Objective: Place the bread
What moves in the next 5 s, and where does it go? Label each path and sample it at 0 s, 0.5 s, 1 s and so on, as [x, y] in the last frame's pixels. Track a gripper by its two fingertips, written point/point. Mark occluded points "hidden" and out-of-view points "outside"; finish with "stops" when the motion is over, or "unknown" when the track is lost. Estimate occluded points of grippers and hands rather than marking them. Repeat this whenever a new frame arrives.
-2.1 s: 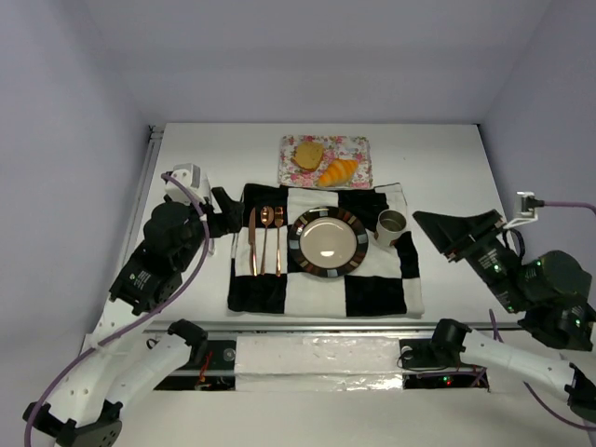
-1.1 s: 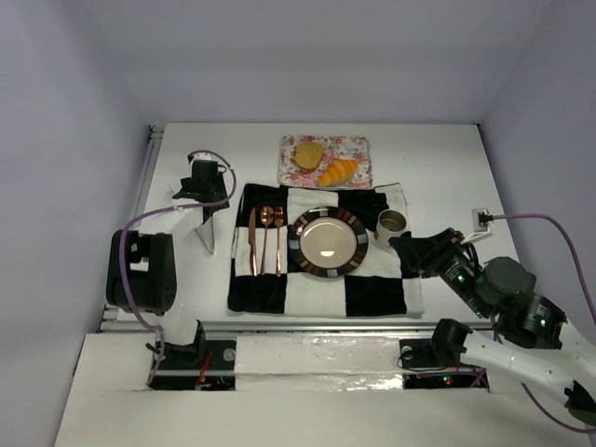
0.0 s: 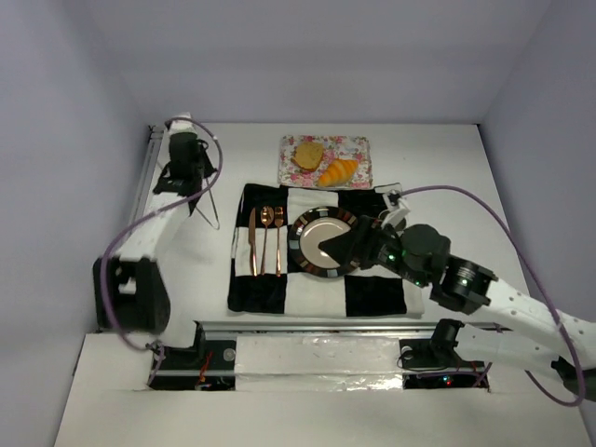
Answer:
metal tongs: [196, 187] [217, 187] [238, 201] [255, 213] [258, 215] [260, 216] [260, 210] [275, 201] [308, 194] [349, 186] [351, 178]
robot's left gripper: [203, 160]/[204, 160] [241, 167]/[241, 167] [249, 191]/[249, 191] [255, 194]/[255, 194] [259, 198]/[259, 198] [266, 204]/[262, 206] [259, 201]/[258, 223] [259, 203]/[263, 224] [233, 202]/[257, 209] [228, 222]/[255, 228] [230, 224]/[258, 232]
robot's right gripper: [319, 243]/[336, 242] [278, 234]/[290, 230] [256, 246]/[267, 239] [238, 256]/[246, 251] [242, 254]/[245, 251] [244, 250]/[248, 248] [252, 241]/[255, 239] [264, 227]/[268, 227] [302, 222]/[312, 224] [337, 204]/[349, 208] [342, 198]/[357, 203]

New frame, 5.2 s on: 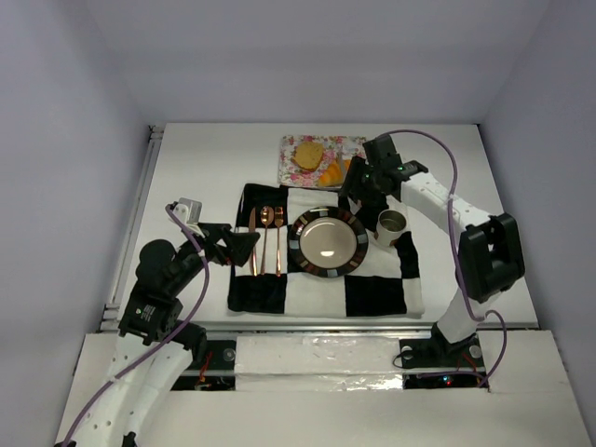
metal tongs: [352, 175] [348, 179] [342, 199] [336, 227] [334, 253] [338, 249] [335, 204] [329, 176] [327, 175] [345, 198] [360, 244]
croissant: [338, 172] [338, 172] [329, 184] [314, 206] [313, 234] [317, 241] stops
bread slice: [308, 156] [308, 156] [308, 156] [308, 156] [308, 156] [308, 156] [308, 156] [308, 156] [309, 153] [328, 171] [335, 212]
robot's right gripper: [338, 194]/[353, 200] [333, 201]/[347, 206] [338, 198]/[345, 201] [334, 232]/[341, 233] [333, 280]/[342, 280] [332, 271]/[348, 272] [319, 211]/[331, 215] [315, 190]/[325, 195] [313, 193]/[316, 195] [333, 199]/[336, 201] [348, 271]/[351, 272]

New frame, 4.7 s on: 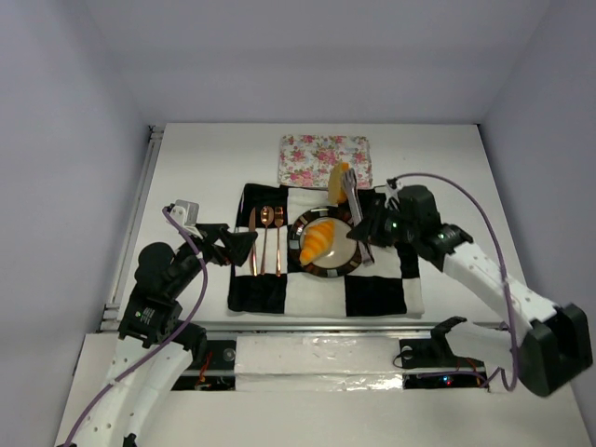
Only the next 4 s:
metal tongs: [357, 214] [363, 263] [367, 274] [369, 247] [397, 174] [434, 167] [432, 177] stops
bread slice: [339, 183] [332, 230] [338, 241] stops
robot's right gripper: [345, 235]/[348, 237] [352, 289]/[354, 290] [356, 298]/[364, 302] [358, 275]/[364, 277] [385, 185]/[391, 188] [417, 179]/[423, 183] [420, 190]/[438, 194] [422, 168]/[448, 179] [425, 175]/[425, 175]

